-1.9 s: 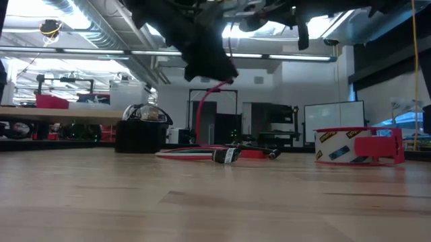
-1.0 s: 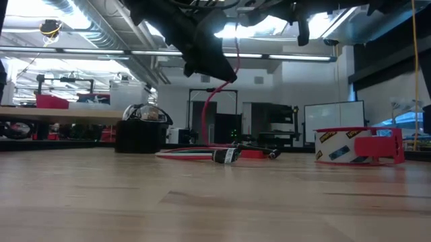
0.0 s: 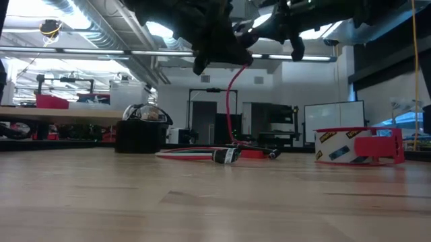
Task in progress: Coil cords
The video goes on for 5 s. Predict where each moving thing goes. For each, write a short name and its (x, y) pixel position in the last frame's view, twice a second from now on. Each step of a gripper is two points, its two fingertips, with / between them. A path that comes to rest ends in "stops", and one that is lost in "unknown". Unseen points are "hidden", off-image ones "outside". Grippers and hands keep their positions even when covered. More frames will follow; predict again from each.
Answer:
red cord: (232, 82) (246, 83) (250, 86) (247, 90) (242, 92) (236, 92) (237, 89) (236, 87) (232, 85) (236, 83) (255, 81)
black spool with white labels: (245, 34) (244, 40) (239, 51) (237, 65) (246, 75) (259, 80) (266, 72) (269, 61) (269, 43) (268, 30) (267, 24)
robot's left gripper: (252, 61)/(252, 61) (266, 49)/(266, 49) (271, 35)/(271, 35) (264, 48)/(264, 48) (260, 51)/(260, 51) (251, 61)/(251, 61) (254, 58)/(254, 58) (250, 52)/(250, 52) (245, 52)/(245, 51) (250, 48)/(250, 46) (252, 45)/(252, 43)
robot's right gripper: (252, 35)/(252, 35) (247, 39)/(247, 39) (244, 47)/(244, 47) (243, 63)/(243, 63) (249, 78)/(249, 78) (262, 75)/(262, 75) (267, 70)/(267, 70) (272, 58)/(272, 58) (276, 42)/(276, 42) (271, 30)/(271, 30) (270, 26)/(270, 26)

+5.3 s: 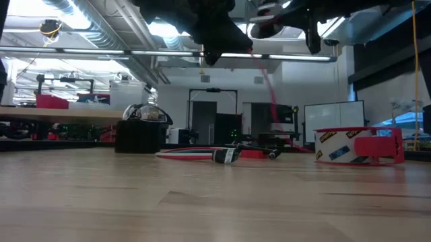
red cord: (267, 79) (252, 85) (237, 90) (235, 90) (239, 84) (237, 84) (241, 83) (254, 78) (263, 69) (272, 60) (279, 47)
black spool with white labels: (267, 21) (266, 20) (266, 20) (267, 19) (268, 15) (268, 16) (265, 17) (252, 27) (244, 39) (236, 51) (234, 63)
robot's left gripper: (250, 50)/(250, 46) (244, 61)/(245, 53) (235, 75)/(237, 69) (230, 83)/(231, 81) (237, 78)/(239, 76) (236, 80)/(237, 78) (240, 75)/(240, 75) (243, 70)/(243, 70) (252, 56)/(252, 56) (263, 42)/(263, 42) (268, 34)/(268, 34)
robot's right gripper: (269, 22)/(269, 22) (268, 20)/(268, 20) (269, 21)/(269, 21) (271, 18)/(271, 18) (272, 17)/(272, 17) (272, 18)/(272, 18) (273, 19)/(273, 19) (255, 23)/(255, 23) (251, 34)/(251, 34) (243, 49)/(243, 49) (241, 63)/(241, 63)

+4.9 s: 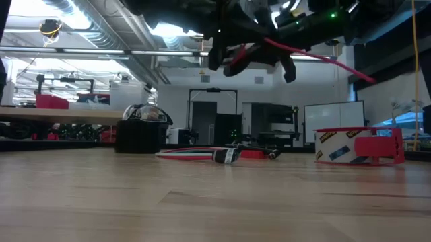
red cord: (280, 48) (274, 39) (271, 58) (267, 65) (258, 62) (248, 59) (237, 57) (221, 54) (205, 52) (193, 51) (200, 55)
black spool with white labels: (234, 61) (234, 71) (236, 77) (240, 78) (241, 64) (242, 49) (243, 37) (245, 32) (247, 28) (251, 26) (263, 35)
robot's left gripper: (268, 36)/(268, 36) (266, 27)/(266, 27) (257, 45)/(257, 45) (251, 51)/(251, 51) (231, 46)/(231, 45) (224, 44)/(224, 44) (218, 44)/(218, 44) (220, 48)/(218, 39) (224, 56)/(222, 48) (220, 68)/(219, 64) (230, 63)/(230, 60)
robot's right gripper: (241, 60)/(241, 60) (239, 69)/(239, 69) (239, 74)/(239, 74) (242, 76)/(242, 76) (244, 59)/(244, 59) (245, 47)/(245, 47) (242, 32)/(242, 32) (240, 23)/(240, 23) (240, 26)/(240, 26) (256, 26)/(256, 26) (266, 36)/(266, 36)

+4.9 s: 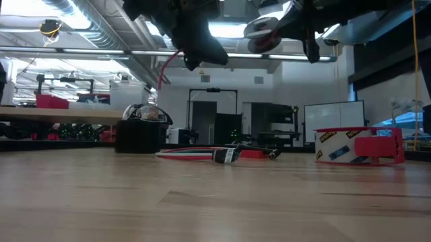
red cord: (197, 54) (211, 59) (214, 64) (216, 65) (224, 68) (232, 73) (242, 68) (247, 62) (249, 64) (250, 70) (250, 71)
black spool with white labels: (263, 35) (264, 37) (264, 38) (263, 39) (252, 44) (238, 48) (234, 56) (235, 63) (237, 72) (240, 77) (247, 76)
robot's left gripper: (227, 63)/(227, 60) (223, 75)/(223, 73) (208, 87)/(208, 86) (206, 87)/(206, 87) (227, 87)/(227, 87) (237, 84)/(237, 84) (251, 63)/(252, 63) (256, 51)/(256, 51) (259, 39)/(259, 39) (251, 49)/(251, 49) (241, 49)/(241, 49)
robot's right gripper: (266, 36)/(266, 36) (266, 38)/(266, 38) (267, 39)/(267, 39) (267, 39)/(267, 39) (258, 38)/(258, 38) (246, 48)/(246, 48) (241, 55)/(241, 55) (241, 61)/(241, 61) (242, 70)/(242, 70) (242, 74)/(242, 74) (247, 77)/(247, 77)

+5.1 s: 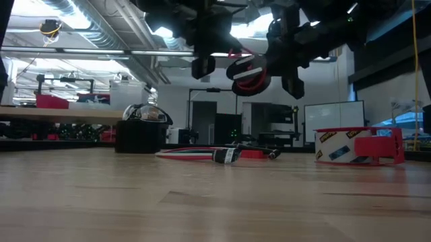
red cord: (250, 71) (250, 65) (248, 59) (243, 53) (238, 48) (234, 35) (234, 35) (240, 42) (241, 30) (250, 17) (258, 22)
black spool with white labels: (249, 75) (252, 64) (253, 56) (250, 47) (245, 38) (242, 25) (242, 26) (239, 36) (237, 26) (242, 18) (246, 22)
robot's left gripper: (239, 51)/(239, 51) (233, 53)/(233, 53) (231, 46)/(231, 46) (224, 42)/(224, 41) (225, 52)/(225, 52) (229, 58)/(227, 52) (222, 62)/(222, 61) (237, 65)/(237, 65) (243, 65)/(243, 65) (212, 90)/(212, 90) (212, 85)/(212, 85)
robot's right gripper: (248, 74)/(248, 74) (253, 57)/(253, 57) (253, 53)/(253, 53) (252, 49)/(252, 49) (246, 37)/(246, 37) (242, 26)/(242, 26) (243, 28)/(243, 28) (243, 37)/(243, 37) (243, 25)/(243, 25) (249, 19)/(249, 19) (256, 19)/(256, 19)

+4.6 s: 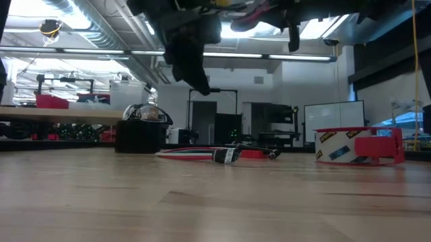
red cord: (253, 15) (260, 24) (267, 33) (273, 43) (273, 47) (273, 47) (273, 46) (273, 46) (269, 48) (267, 47) (267, 39)
black spool with white labels: (244, 16) (247, 23) (251, 31) (254, 40) (255, 43) (254, 43) (254, 42) (254, 42) (249, 45) (246, 44) (253, 35)
robot's left gripper: (208, 93)/(208, 93) (213, 74)/(213, 74) (209, 39)/(209, 39) (243, 12)/(246, 7) (260, 3)/outside outside outside outside outside outside outside
robot's right gripper: (251, 16)/(251, 16) (256, 21)/(256, 21) (257, 34)/(257, 34) (258, 42)/(258, 42) (258, 42)/(258, 42) (258, 41)/(258, 41) (258, 41)/(258, 41) (258, 40)/(258, 40) (253, 44)/(253, 44) (251, 43)/(251, 43) (254, 39)/(254, 39)

